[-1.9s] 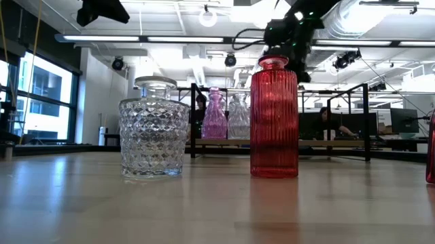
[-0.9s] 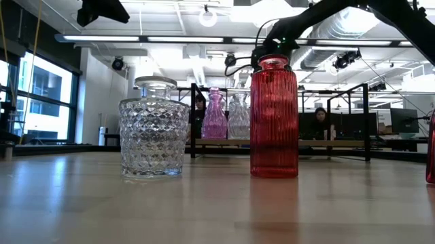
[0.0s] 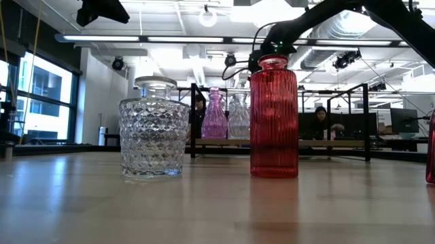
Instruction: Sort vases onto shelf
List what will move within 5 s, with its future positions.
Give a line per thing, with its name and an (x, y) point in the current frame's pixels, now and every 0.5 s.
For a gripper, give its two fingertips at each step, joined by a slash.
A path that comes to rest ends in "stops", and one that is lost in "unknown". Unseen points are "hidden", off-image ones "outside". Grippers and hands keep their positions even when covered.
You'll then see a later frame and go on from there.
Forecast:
tall red ribbed bottle vase: (274, 118) (274, 118) (274, 118) (274, 118) (274, 118) (274, 118) (274, 118) (274, 118) (265, 119) (263, 120) (258, 119)
robot's left gripper: (128, 23)/(129, 21) (128, 23)/(129, 21) (128, 23)/(129, 21) (128, 23)/(129, 21) (128, 23)/(129, 21) (128, 22)/(129, 20) (130, 23)/(131, 21) (132, 33)/(132, 31) (131, 32)/(131, 29) (129, 29)/(130, 26) (129, 27)/(129, 25)
robot's right gripper: (267, 114)/(268, 115) (267, 114)/(270, 116) (266, 115)/(269, 117) (265, 116)/(268, 117) (258, 100)/(261, 101) (260, 59)/(263, 61) (263, 43)/(268, 50) (271, 35)/(279, 46) (272, 54)/(280, 65) (273, 65)/(281, 73) (272, 62)/(279, 69)

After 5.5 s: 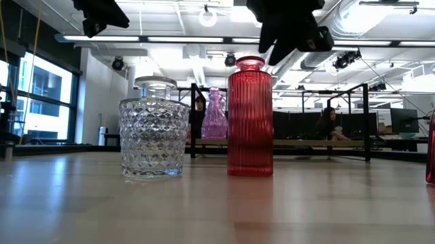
tall red ribbed bottle vase: (250, 118) (252, 118) (263, 119) (272, 105) (274, 90) (273, 98) (287, 103) (281, 101) (277, 104) (274, 109) (269, 113)
robot's left gripper: (129, 27)/(129, 25) (129, 27)/(129, 25) (129, 27)/(129, 25) (128, 26)/(128, 24) (124, 17)/(124, 14) (114, 3)/(114, 0) stops
robot's right gripper: (265, 55)/(272, 64) (256, 72)/(264, 80) (261, 74)/(262, 75) (284, 65)/(285, 65) (273, 62)/(273, 62) (273, 75)/(273, 75) (285, 82)/(285, 82) (291, 77)/(291, 77) (273, 86)/(273, 86) (270, 83)/(270, 83) (269, 94)/(269, 94)

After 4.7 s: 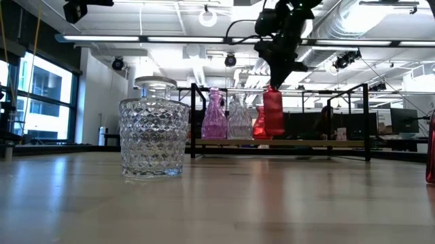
tall red ribbed bottle vase: (273, 111) (266, 115) stops
robot's left gripper: (115, 6)/(115, 3) (115, 6)/(115, 3) (115, 6)/(115, 3) (115, 6)/(115, 3) (115, 6)/(115, 3) (115, 6)/(115, 3) (115, 6)/(115, 3) (115, 6)/(115, 3) (116, 8)/(116, 5) (117, 8)/(117, 6) (120, 13)/(120, 10)
robot's right gripper: (272, 89)/(272, 89) (265, 94)/(265, 94) (265, 93)/(265, 93) (264, 92)/(267, 94) (263, 92)/(267, 94) (264, 94)/(268, 95) (259, 91)/(262, 93) (257, 57)/(260, 58) (290, 35)/(293, 36) (347, 45)/(351, 49) (400, 56)/(405, 60)

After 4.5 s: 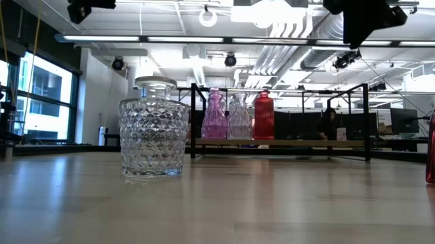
red tapered vase with flared lip: (434, 129) (434, 129) (434, 129) (430, 129) (418, 128) (401, 128) (383, 129) (383, 129) (353, 124) (311, 110) (283, 96)
robot's left gripper: (117, 8)/(117, 6) (120, 13)/(120, 10) stops
robot's right gripper: (347, 45)/(351, 49) (400, 56)/(405, 60) outside outside outside (410, 72)/(423, 77) (386, 65)/(403, 73) (377, 90)/(393, 96) (390, 101)/(392, 102) (310, 86)/(311, 86) (280, 80)/(281, 80)

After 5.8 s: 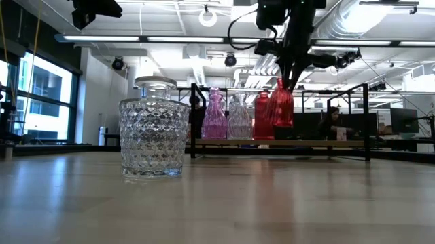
red tapered vase with flared lip: (281, 104) (274, 100) (292, 105) (281, 107) (280, 111) (278, 113) (274, 105) (272, 113) (272, 114) stops
robot's left gripper: (122, 16)/(122, 14) (122, 17)/(122, 14) (125, 23)/(126, 21) (137, 37)/(138, 35) (146, 29)/(147, 27) stops
robot's right gripper: (286, 91)/(286, 91) (290, 87)/(290, 87) (296, 92)/(296, 92) (282, 92)/(282, 92) (281, 99)/(280, 99) (282, 101)/(282, 101) (279, 93)/(279, 93) (277, 102)/(277, 102) (277, 102)/(277, 103) (276, 105)/(276, 105) (275, 105)/(275, 106)

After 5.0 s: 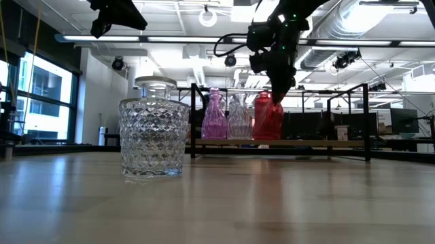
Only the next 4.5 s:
round clear glass vase: hidden hidden hidden hidden hidden hidden hidden hidden (0, 142) (68, 139)
robot's left gripper: (146, 29)/(147, 27) (146, 29)/(147, 27) (146, 29)/(147, 27) (142, 34)/(143, 32) (119, 49)/(120, 47) (59, 78)/(58, 75) (2, 70)/outside outside outside (70, 118)/(66, 114)
robot's right gripper: (275, 105)/(275, 106) (271, 102)/(272, 104) (263, 91)/(265, 92) (254, 59)/(256, 61) (235, 39)/(238, 46) (204, 29)/(210, 40) (202, 34)/(207, 44) (203, 34)/(207, 44) (206, 33)/(211, 44) (256, 37)/(261, 44)

